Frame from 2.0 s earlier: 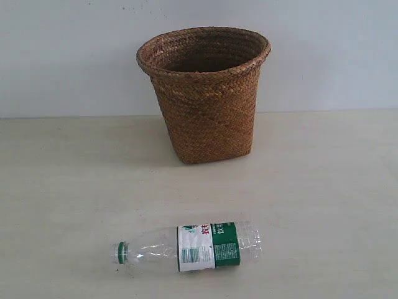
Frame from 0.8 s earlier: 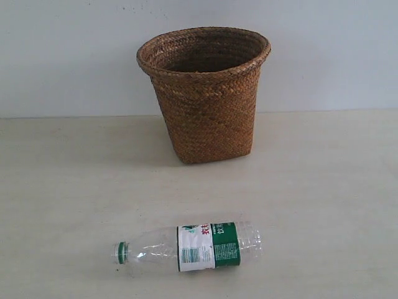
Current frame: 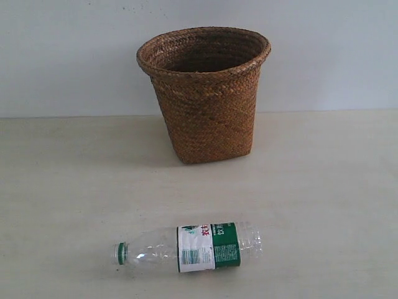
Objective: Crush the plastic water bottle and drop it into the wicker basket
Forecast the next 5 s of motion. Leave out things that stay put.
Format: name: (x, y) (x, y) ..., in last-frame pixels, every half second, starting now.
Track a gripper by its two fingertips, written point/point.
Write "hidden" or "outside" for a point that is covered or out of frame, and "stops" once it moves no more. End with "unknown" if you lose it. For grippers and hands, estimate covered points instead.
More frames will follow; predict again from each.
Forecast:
clear plastic water bottle with green and white label: (190, 248) (190, 248) (190, 248) (191, 246) (198, 238) (195, 228) (191, 229) (190, 226) (191, 226) (191, 225) (187, 232)
robot's left gripper: outside (85, 195)/(84, 204) (122, 228)/(117, 264) (132, 240)/(128, 274) (138, 245)/(137, 263) (135, 245)/(138, 261) (133, 240)/(136, 256) (133, 241)/(135, 257) (131, 244)/(133, 260) stops
robot's right gripper: outside (296, 166)/(296, 166) (243, 209)/(243, 209) (241, 204)/(241, 204) (218, 196)/(218, 196) (200, 214)/(200, 214) (208, 228)/(208, 228) (205, 237)/(205, 237) (198, 161)/(198, 160) (177, 205)/(177, 205) (173, 226)/(173, 226)

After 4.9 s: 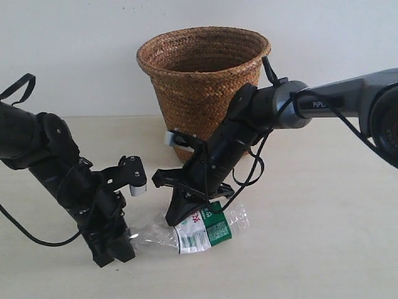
clear plastic water bottle with green and white label: (187, 232) (185, 234) (191, 223) (191, 224) (188, 229) (190, 207) (185, 145) (152, 31) (198, 55) (199, 84) hidden
robot's left gripper: (129, 242)/(131, 259) (128, 241)/(130, 258) (131, 242)/(134, 258) (131, 242)/(134, 258) (131, 241)/(134, 257) (131, 229)/(135, 244) (122, 174)/(130, 190) (110, 92)/(127, 99) (153, 20)/(192, 29) (158, 39)/(164, 43) (107, 111)/(108, 112)
robot's right gripper: (173, 223)/(173, 223) (172, 232)/(172, 232) (189, 176)/(189, 176) (220, 201)/(220, 201) (217, 227)/(217, 227) (231, 139)/(231, 139) (364, 148)/(364, 148) (374, 201)/(374, 201) (369, 198)/(369, 198) (366, 201)/(366, 201) (378, 160)/(378, 160)

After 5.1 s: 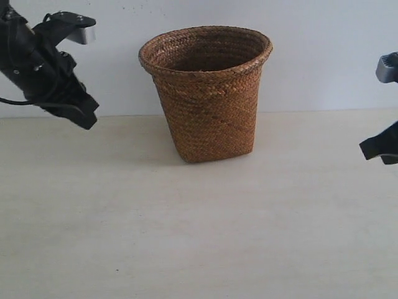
robot's left gripper: (90, 121)/(92, 122) (11, 127)/(14, 128) outside outside outside outside outside outside outside stops
robot's right gripper: (387, 156)/(387, 156) outside outside outside outside outside stops

